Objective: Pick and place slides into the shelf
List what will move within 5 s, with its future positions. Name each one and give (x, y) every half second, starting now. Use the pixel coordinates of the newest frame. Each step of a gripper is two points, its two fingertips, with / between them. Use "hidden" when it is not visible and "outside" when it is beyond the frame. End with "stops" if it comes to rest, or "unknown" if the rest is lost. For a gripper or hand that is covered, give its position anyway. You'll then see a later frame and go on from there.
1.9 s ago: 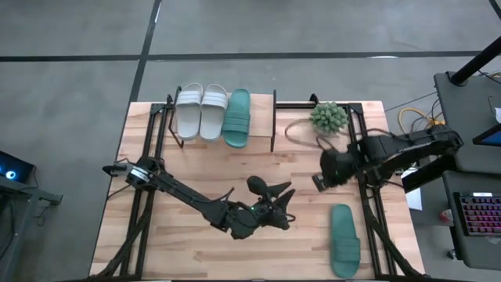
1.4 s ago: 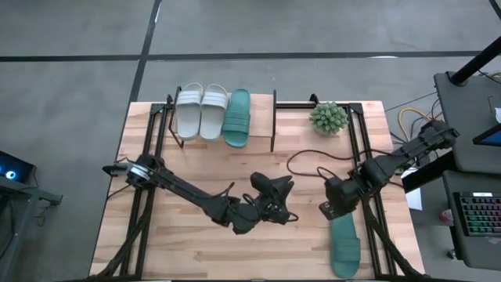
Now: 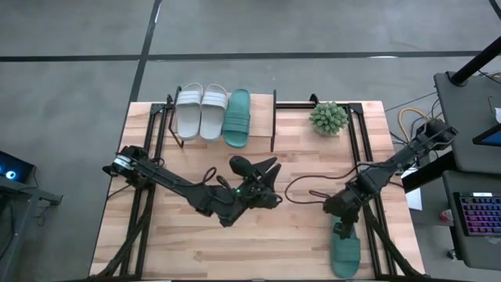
teal slide sandal: (344, 240) (344, 240) (345, 242) (345, 244) (345, 245) (342, 244) (333, 237) (315, 219) (294, 195) (288, 166) (286, 145)
robot's left gripper: (275, 158)/(279, 164) (275, 159)/(278, 164) (273, 158)/(277, 163) (273, 159)/(277, 164) (272, 160)/(276, 165) (269, 159)/(272, 164) (266, 156)/(269, 161) (250, 142)/(254, 148) (241, 140)/(245, 146) stops
robot's right gripper: (342, 239)/(344, 232) (345, 246)/(347, 239) (341, 251)/(344, 245) (338, 262)/(340, 256) (338, 259)/(338, 259) (336, 259)/(337, 259) (327, 252)/(327, 252) (306, 235)/(306, 235) (283, 204)/(283, 204) (276, 169)/(276, 169) (273, 143)/(273, 143)

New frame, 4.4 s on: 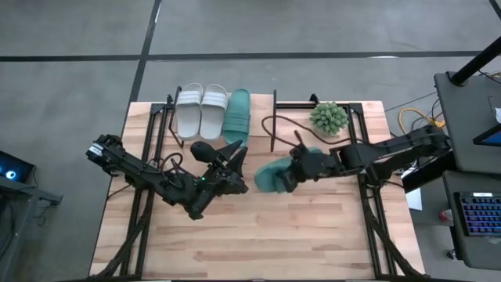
teal slide sandal: (288, 170) (287, 150) (285, 128) (283, 107) (274, 100) (264, 94) (256, 87) (253, 79) (256, 76) (258, 77) (258, 83)
robot's left gripper: (241, 141)/(245, 146) (241, 141)/(245, 146) (241, 141)/(245, 146) (242, 143)/(246, 149) (249, 156)/(251, 160) (257, 160)/(258, 164) (259, 149)/(261, 153) (258, 139)/(261, 147) (266, 136)/(268, 144) stops
robot's right gripper: (276, 175)/(276, 175) (273, 149)/(273, 149) (279, 118)/(279, 118) (279, 96)/(280, 96) (271, 99)/(271, 99) (265, 78)/(265, 78) (250, 73)/(250, 73) (252, 64)/(252, 64) (258, 57)/(258, 57) (256, 61)/(256, 61) (256, 66)/(256, 67)

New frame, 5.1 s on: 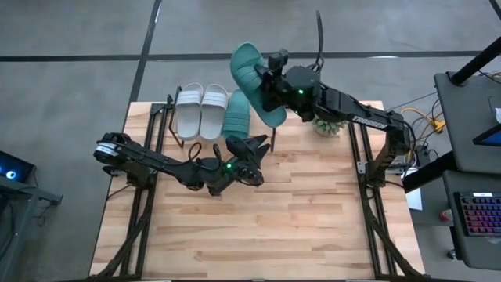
robot's left gripper: (266, 136)/(269, 144) (265, 136)/(268, 144) (264, 134)/(267, 142) (264, 134)/(266, 142) (264, 134)/(266, 142) (261, 130)/(264, 137) (259, 128)/(262, 135) (262, 130)/(264, 136) (260, 121)/(261, 128) stops

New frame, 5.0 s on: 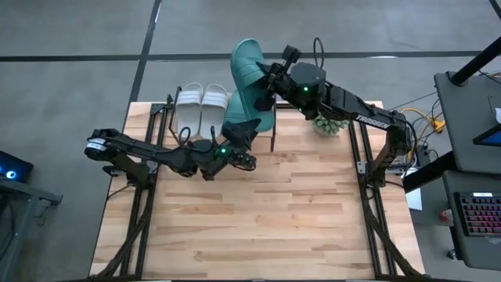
teal slide sandal: (253, 85) (253, 85) (253, 84) (254, 84) (254, 84) (250, 84) (246, 84) (246, 83) (246, 84) (244, 88) (234, 90)
robot's left gripper: (259, 119)/(260, 125) (260, 118)/(260, 122) (260, 119)/(260, 121) (260, 118)/(261, 119) (261, 118)/(261, 120) (261, 118)/(262, 120) (262, 119)/(262, 120) (261, 119)/(261, 120) (262, 120)/(262, 121) (260, 118)/(261, 119) (246, 112)/(247, 114)
robot's right gripper: (256, 65)/(256, 65) (255, 66)/(255, 66) (255, 66)/(255, 66) (255, 66)/(255, 66) (255, 66)/(255, 66) (246, 69)/(246, 70) (242, 70)/(242, 70) (242, 69)/(242, 69) (238, 75)/(238, 78) (235, 73)/(236, 84) (242, 79)/(245, 89)

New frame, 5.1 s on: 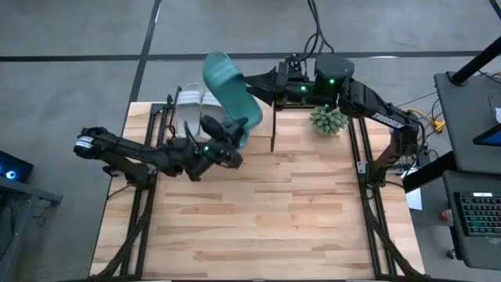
teal slide sandal: (232, 90) (245, 121) (249, 126) (250, 141) (251, 155) (253, 162) (254, 163) (254, 165) (255, 166) (254, 166) (252, 162)
robot's left gripper: (246, 118)/(247, 120) (253, 150)/(254, 152) (255, 154)/(255, 156) (251, 171)/(252, 173) (247, 189)/(248, 191) (245, 202)/(246, 204) (243, 202)/(244, 203) (243, 203)/(244, 204) (244, 204)/(244, 205) (244, 204)/(244, 205) (243, 198)/(244, 201)
robot's right gripper: (244, 80)/(246, 89) (244, 86)/(245, 95) (243, 92)/(244, 99) (243, 92)/(244, 98) (247, 108)/(251, 114) (261, 96)/(266, 103) (265, 112)/(272, 118) (263, 109)/(270, 114) (262, 117)/(268, 123) (263, 131)/(268, 134) (262, 130)/(263, 131)

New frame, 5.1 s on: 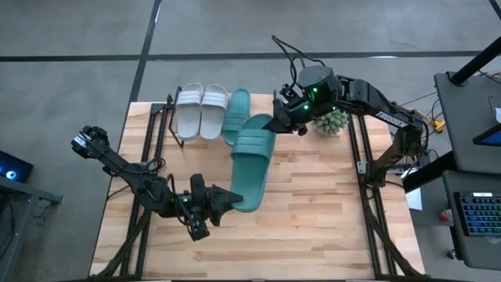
teal slide sandal: (252, 161) (248, 150) (251, 133) (254, 112) (258, 104) (255, 106) (244, 109) (244, 110) (244, 111) (244, 124) (243, 140)
robot's left gripper: (243, 198)/(244, 201) (241, 184)/(243, 190) (234, 170)/(242, 184) (230, 158)/(239, 172) (230, 141)/(240, 155) (230, 130)/(240, 144) (229, 115)/(238, 128) (232, 113)/(239, 123) (234, 116)/(236, 118) (239, 119)/(240, 122) (235, 128)/(236, 130)
robot's right gripper: (262, 130)/(263, 131) (261, 124)/(262, 125) (267, 111)/(268, 111) (276, 94)/(277, 95) (287, 98)/(288, 99) (282, 112)/(282, 113) (275, 113)/(276, 114) (275, 116)/(275, 117) (271, 116)/(273, 119) (269, 119)/(275, 124) (287, 117)/(294, 123)

